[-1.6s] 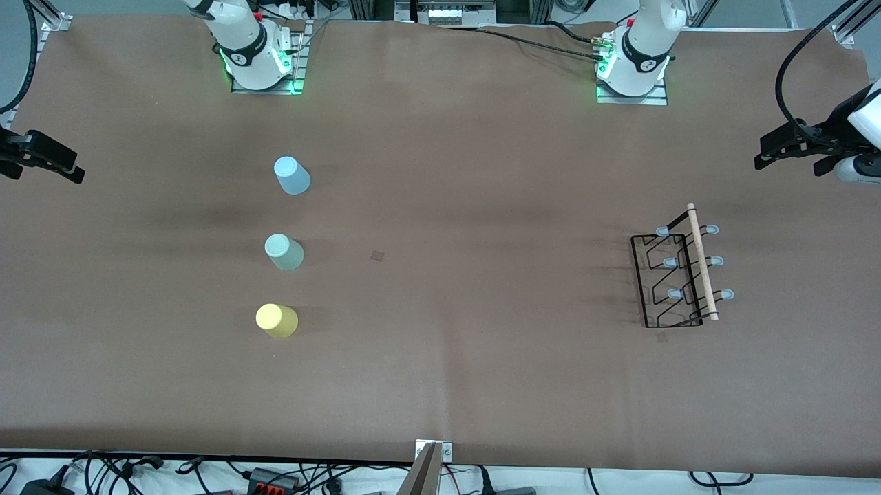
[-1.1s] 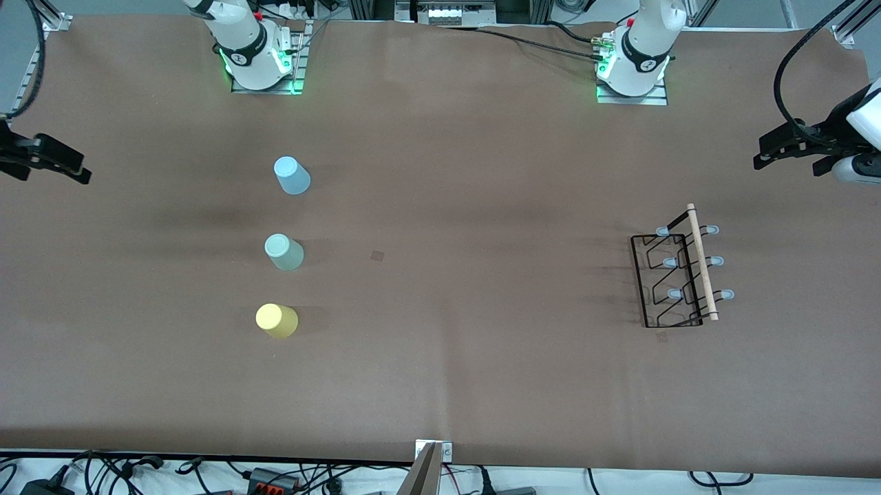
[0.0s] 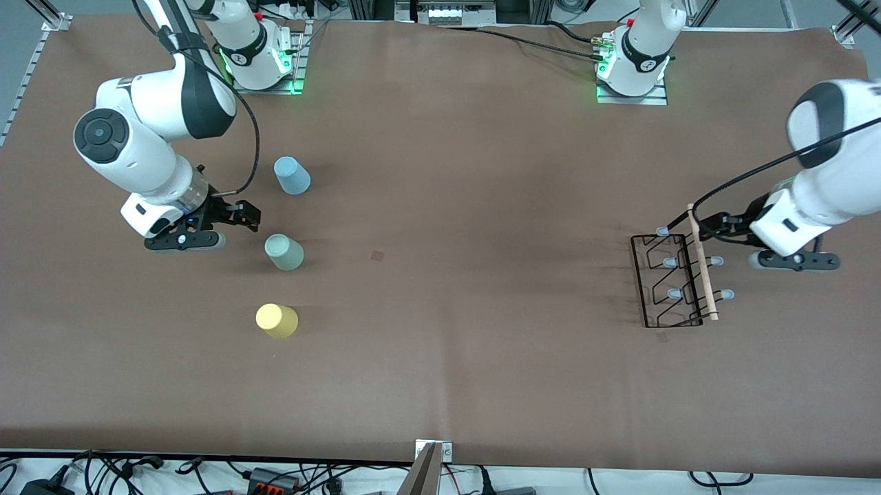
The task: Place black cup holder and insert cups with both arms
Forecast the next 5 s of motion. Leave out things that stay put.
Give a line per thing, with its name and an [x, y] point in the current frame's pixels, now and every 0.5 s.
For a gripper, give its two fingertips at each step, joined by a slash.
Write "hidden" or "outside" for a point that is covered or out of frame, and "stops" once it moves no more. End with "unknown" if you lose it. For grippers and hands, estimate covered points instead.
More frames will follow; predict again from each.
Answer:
black wire cup holder with wooden handle: [680, 271] [680, 271] [680, 271] [671, 270] [643, 258] [532, 243] [493, 240] [481, 238] [469, 237] stops
pale green cup: [284, 252] [284, 252] [284, 252] [284, 252] [284, 252] [284, 252] [278, 246] [269, 238] [267, 228] [372, 199] [430, 191]
robot's left gripper: [701, 238]/[745, 240] [687, 247]/[712, 248] [687, 247]/[700, 247] [693, 248]/[700, 249] [657, 232]/[665, 233] [529, 213]/[536, 213] [472, 202]/[479, 202] [461, 210]/[473, 210] [482, 202]/[526, 201] [604, 217]/[656, 222] [711, 223]/[766, 235]
robot's right gripper: [212, 231]/[254, 228] [225, 239]/[266, 236] [243, 245]/[281, 242] [247, 243]/[284, 240] [253, 245]/[289, 244] [258, 245]/[294, 244] [265, 247]/[290, 246] [245, 246]/[273, 243] [244, 217]/[273, 216] [372, 168]/[401, 173] [418, 179]/[445, 184]

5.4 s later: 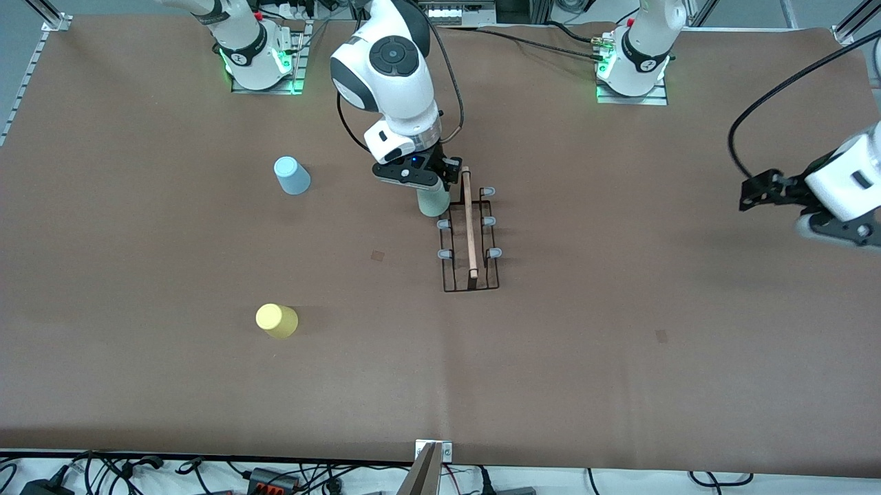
yellow cup: [277, 320] [277, 320] [277, 320] [277, 320] [276, 321] [275, 322] [278, 321] [308, 301] [422, 239] [443, 241] [446, 243]
robot's left gripper: [745, 205]/[801, 215] [748, 190]/[804, 191] [753, 197]/[810, 196] [761, 192]/[818, 192] [768, 184]/[826, 186] [765, 179]/[822, 181] [762, 165]/[819, 167] [778, 167]/[837, 171] [786, 170]/[844, 173] [792, 173]/[850, 175] [782, 174]/[841, 178]
robot's right gripper: [420, 183]/[447, 188] [427, 184]/[454, 189] [421, 185]/[459, 192] [297, 237]/[341, 240] [230, 305]/[271, 302] [241, 318]/[280, 315] [256, 323]/[283, 321] [287, 300]/[317, 297] [404, 234]/[435, 233] [427, 236]/[456, 235] [429, 242]/[459, 241]

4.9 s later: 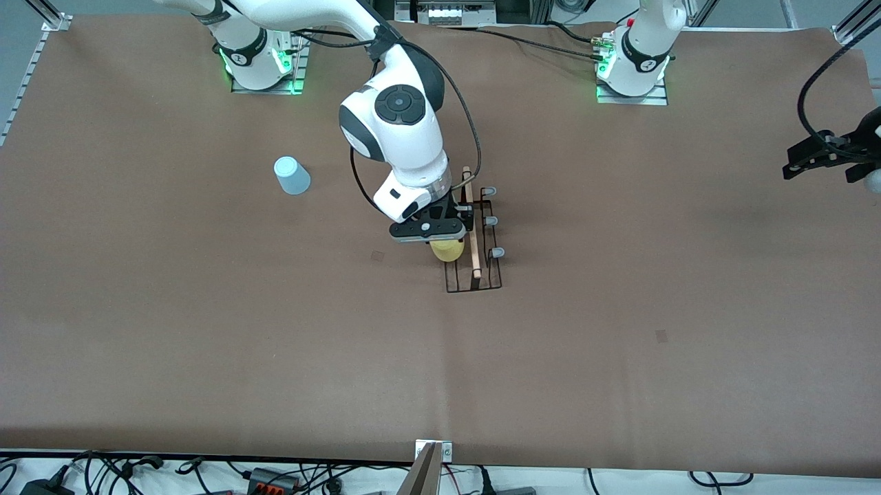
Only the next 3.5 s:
robot's right gripper: [430, 241]/[459, 240] [430, 248]/[459, 246] [424, 251]/[463, 248] [408, 255]/[450, 254] [224, 230]/[277, 232] [42, 185]/[97, 197] [21, 177]/[79, 184] [19, 175]/[77, 182]

